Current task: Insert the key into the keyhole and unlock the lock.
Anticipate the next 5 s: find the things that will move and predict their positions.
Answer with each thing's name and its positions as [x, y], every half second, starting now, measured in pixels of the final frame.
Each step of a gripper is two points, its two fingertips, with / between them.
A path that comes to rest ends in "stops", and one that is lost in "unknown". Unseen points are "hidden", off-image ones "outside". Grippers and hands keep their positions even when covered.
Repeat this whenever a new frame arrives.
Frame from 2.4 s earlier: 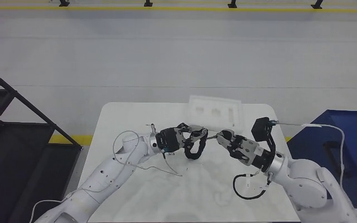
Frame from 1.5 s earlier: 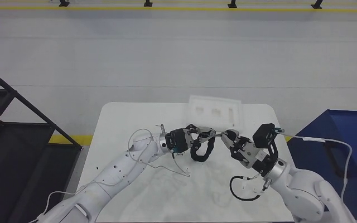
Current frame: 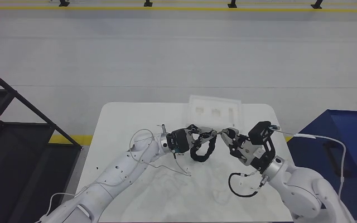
silver key: [221, 133] [221, 132] [221, 132] [220, 133] [221, 131] [221, 128] [220, 124] [223, 127] [225, 130] [223, 132] [219, 134]
robot's left gripper: [213, 131]/[214, 132] [213, 131]/[213, 132] [214, 130]/[214, 131] [213, 129]/[214, 130] [213, 129]/[213, 130] [213, 126]/[214, 128] [211, 124]/[211, 125] [215, 128]/[215, 129] [218, 130]/[218, 131] [218, 133]/[219, 134] [214, 132]/[214, 133]
robot's right gripper: [220, 133]/[221, 133] [220, 132]/[221, 132] [218, 133]/[218, 133] [217, 135]/[217, 135] [221, 132]/[222, 132] [213, 154]/[229, 131] [213, 161]/[234, 129] [212, 168]/[227, 127] [211, 171]/[223, 132] [212, 172]/[221, 132] [223, 169]/[228, 129]

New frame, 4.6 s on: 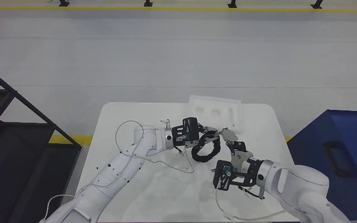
black chain lock: [206, 147] [203, 148] [203, 149] [203, 151] [202, 152] [204, 153] [209, 160] [204, 164] [203, 167] stops
silver key: [223, 133] [219, 134] [218, 137] [217, 140] [217, 143] [218, 142] [218, 141] [211, 150] [206, 163] [210, 169] [212, 172]
robot's left gripper: [218, 133]/[219, 134] [213, 133]/[213, 134] [212, 139]/[211, 141] [212, 140]/[212, 142] [212, 141]/[212, 142] [212, 142]/[212, 143] [213, 142]/[213, 143] [202, 148]/[202, 149] [201, 158]/[200, 166] [192, 121]/[194, 156] [180, 85]/[184, 125]
robot's right gripper: [213, 173]/[221, 133] [224, 169]/[226, 129] [216, 158]/[216, 132] [215, 148]/[215, 141] [218, 147]/[218, 139] [218, 141]/[218, 140] [219, 137]/[220, 135] [221, 157]/[237, 120] [222, 160]/[236, 123] [219, 154]/[229, 120] [222, 132]/[229, 97]

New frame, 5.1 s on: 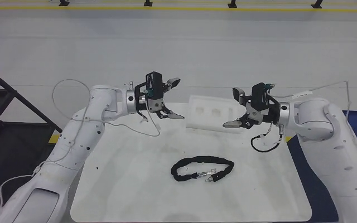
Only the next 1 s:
robot's left gripper: [179, 79]/[183, 120] [180, 77]/[181, 116] [181, 74]/[182, 113]

